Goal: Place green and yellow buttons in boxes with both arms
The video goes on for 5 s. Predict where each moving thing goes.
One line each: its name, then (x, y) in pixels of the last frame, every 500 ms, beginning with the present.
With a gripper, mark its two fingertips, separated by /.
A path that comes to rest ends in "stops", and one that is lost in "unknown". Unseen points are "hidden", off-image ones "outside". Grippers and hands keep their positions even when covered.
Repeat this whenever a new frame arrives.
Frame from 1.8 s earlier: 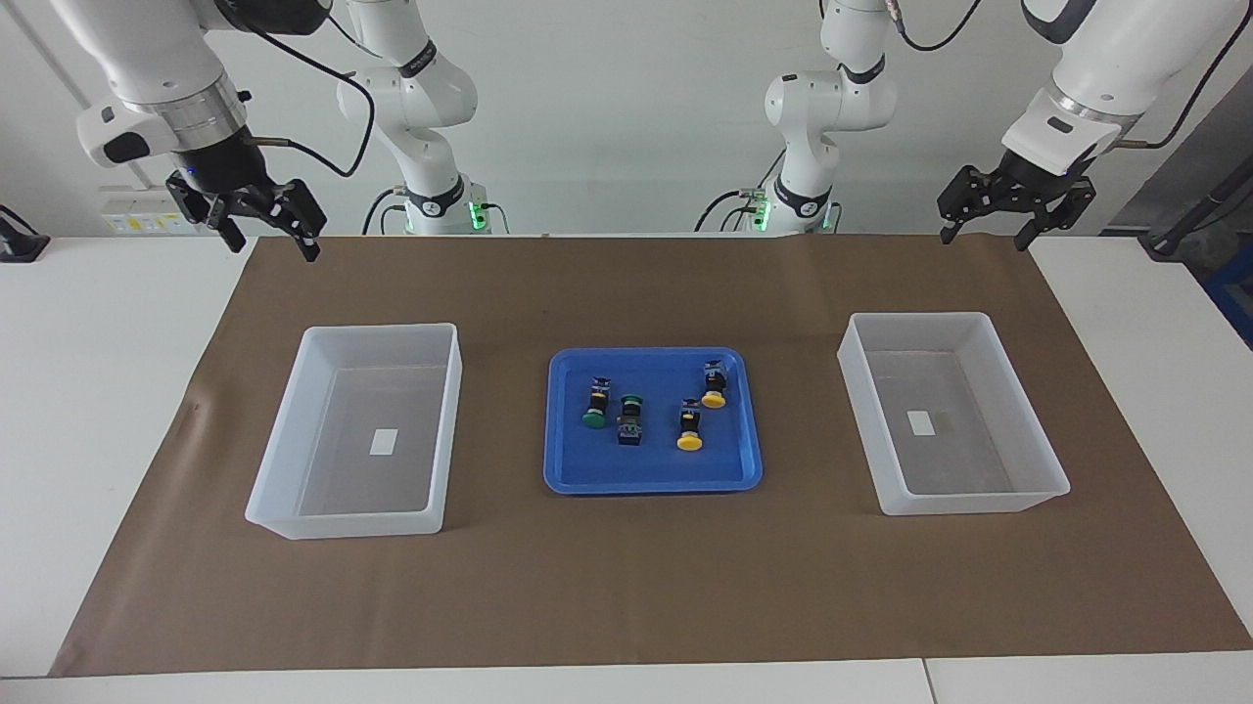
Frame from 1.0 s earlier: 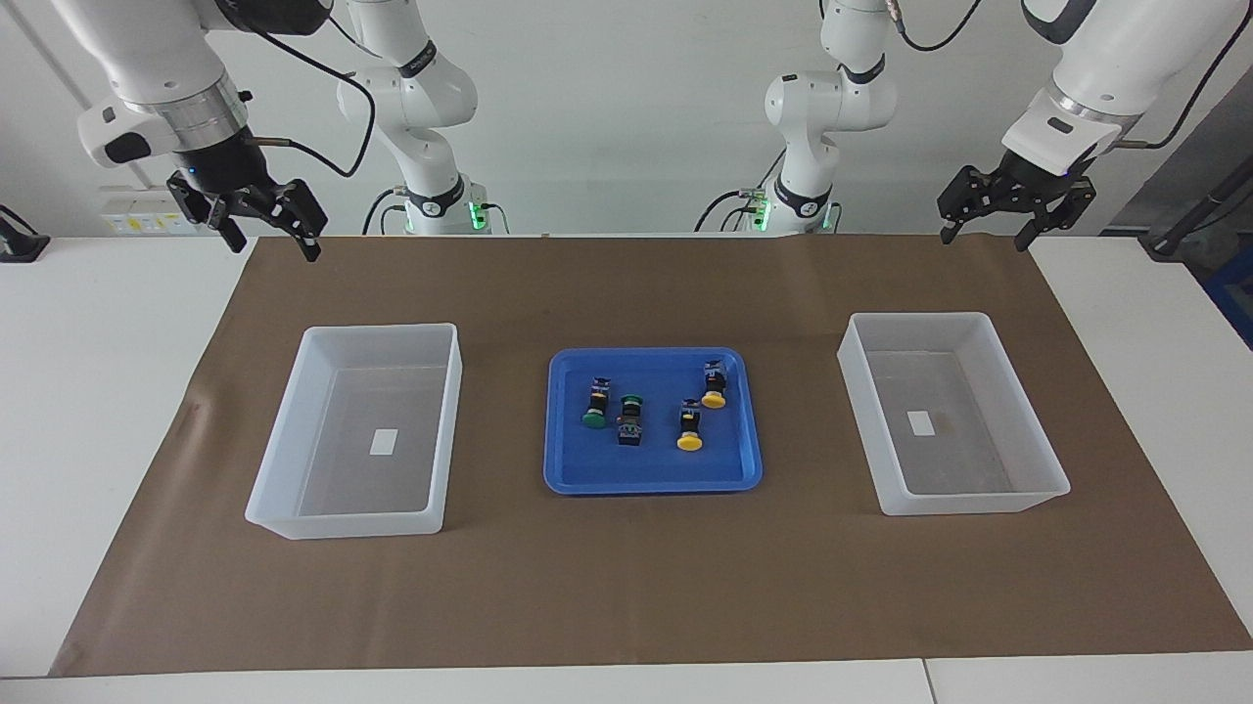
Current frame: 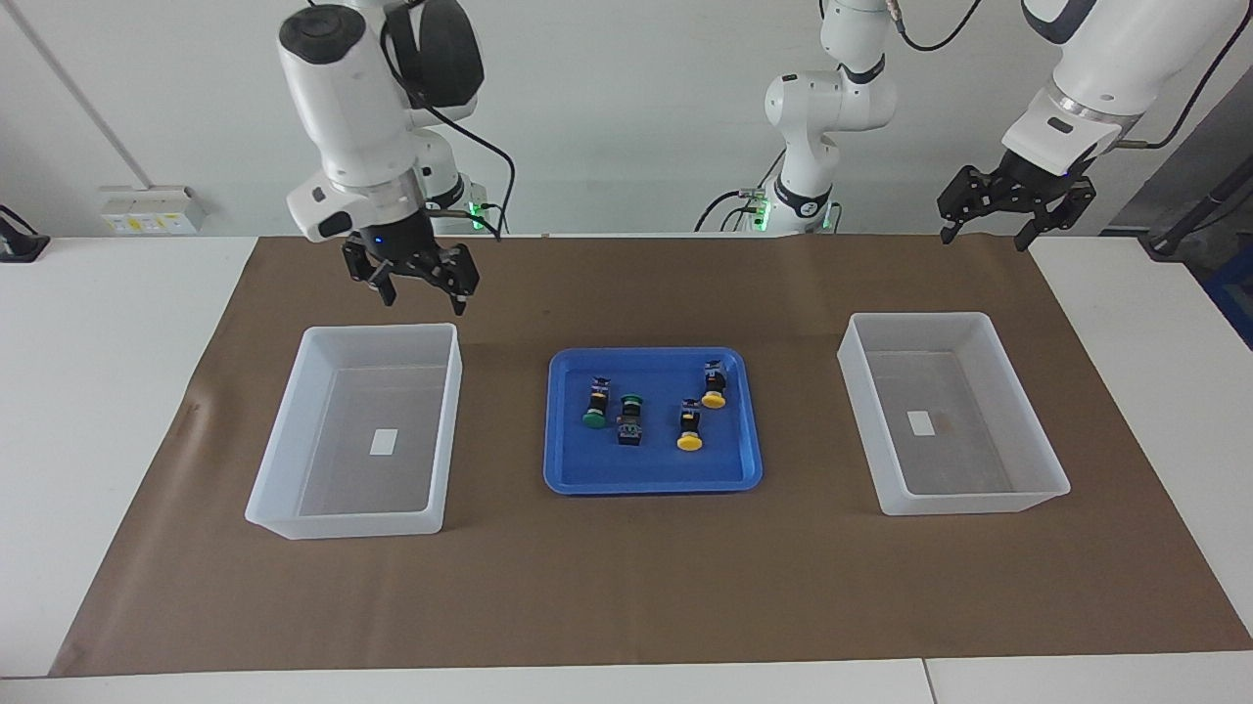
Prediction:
green push button: (597, 403) (597, 403) (597, 403) (597, 403) (597, 403) (595, 403) (579, 398) (494, 391) (394, 408) (350, 435) (352, 443)
robot's left gripper: (951, 238)/(1020, 243) (951, 238)/(1020, 243) (951, 238)/(1020, 243) (951, 238)/(1020, 243) (951, 238)/(1020, 243) (951, 238)/(1020, 243) (951, 238)/(1020, 243) (951, 238)/(1019, 244) (908, 235)/(979, 246) (809, 265)/(874, 276) (730, 331)/(787, 339)
robot's right gripper: (394, 302)/(458, 311) (524, 370)/(580, 378) (554, 386)/(608, 391) (563, 385)/(615, 388) (577, 391)/(616, 393) (581, 393)/(611, 395) (585, 394)/(603, 396) (500, 368)/(520, 370) (368, 396)/(390, 396) (345, 425)/(365, 425) (339, 435)/(373, 434)

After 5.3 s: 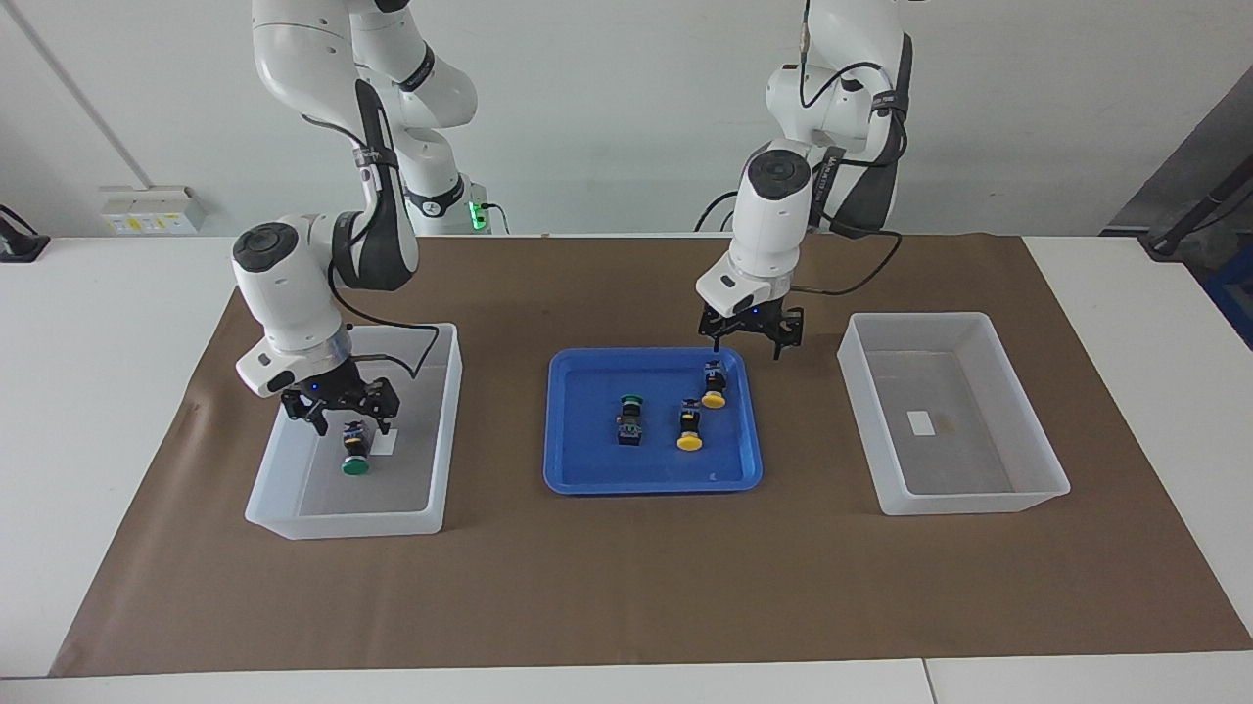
green push button: (630, 420) (630, 420) (630, 420) (630, 420) (630, 420) (630, 420) (630, 420) (628, 419) (610, 415) (521, 403) (429, 407)
yellow push button: (713, 385) (713, 385) (713, 385) (718, 372) (755, 360) (861, 379) (943, 402) (974, 426) (974, 439) (959, 448) (964, 460)
robot's left gripper: (718, 352)/(773, 358) (694, 377)/(746, 380) (696, 379)/(728, 381) (704, 374)/(722, 375) (742, 356)/(762, 355) (845, 377)/(866, 376) (940, 398)/(962, 399) (963, 430)/(984, 431) (959, 441)/(980, 441) (948, 437)/(969, 437) (952, 436)/(1006, 437)
robot's right gripper: (326, 431)/(383, 430) (340, 399)/(402, 399) (407, 377)/(468, 381) (475, 375)/(532, 382) (541, 387)/(596, 395) (600, 409)/(654, 412) (604, 420)/(657, 419) (612, 425)/(643, 424) (615, 426)/(638, 425) (509, 403)/(537, 402) (380, 412)/(409, 409)

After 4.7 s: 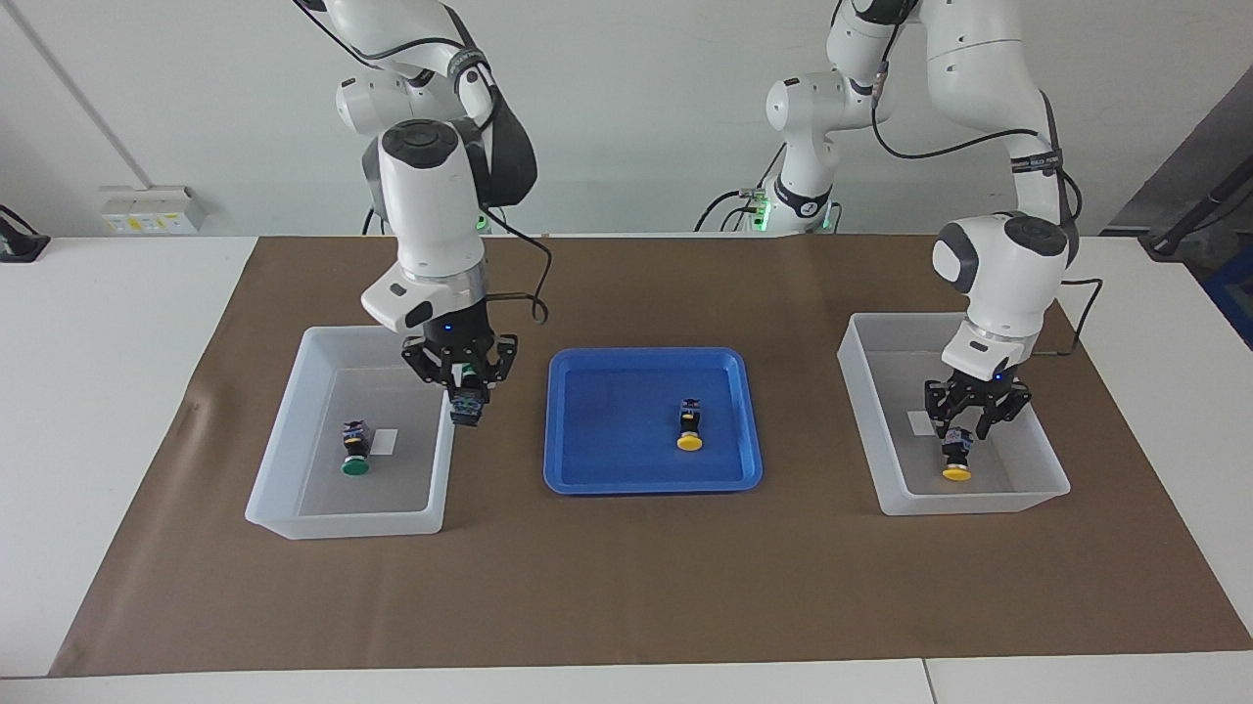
green push button: (466, 397) (409, 413) (386, 419) stops
yellow push button: (689, 426) (689, 426) (689, 426) (689, 426) (689, 426) (689, 426) (689, 426) (722, 416) (805, 403) (918, 423) (958, 447)
robot's left gripper: (947, 437)/(983, 437) (955, 430)/(1014, 431) (926, 387)/(991, 393) (814, 377)/(877, 385) (712, 378)/(769, 384) (672, 408)/(725, 411) (662, 416)/(709, 415) (681, 419)/(699, 418) (784, 388)/(804, 385) (918, 416)/(939, 415) (945, 439)/(966, 438)
robot's right gripper: (453, 400)/(482, 399) (367, 418)/(395, 416) (374, 423)/(399, 420) (364, 423)/(406, 418) (344, 403)/(407, 402) (300, 330)/(368, 336) (250, 243)/(321, 255) stops

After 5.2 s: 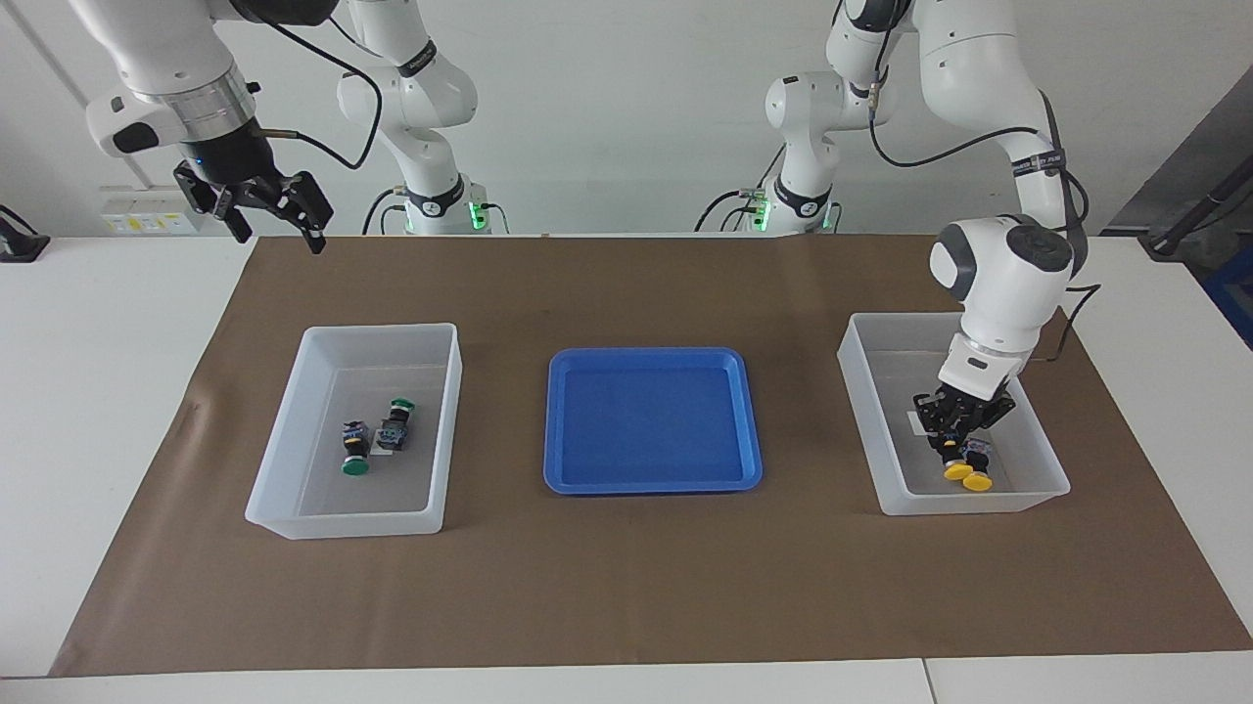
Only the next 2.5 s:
robot's left gripper: (936, 446)/(956, 445) (920, 457)/(956, 455) (932, 437)/(990, 433) (932, 331)/(996, 330) (930, 278)/(997, 279) (928, 271)/(995, 273)

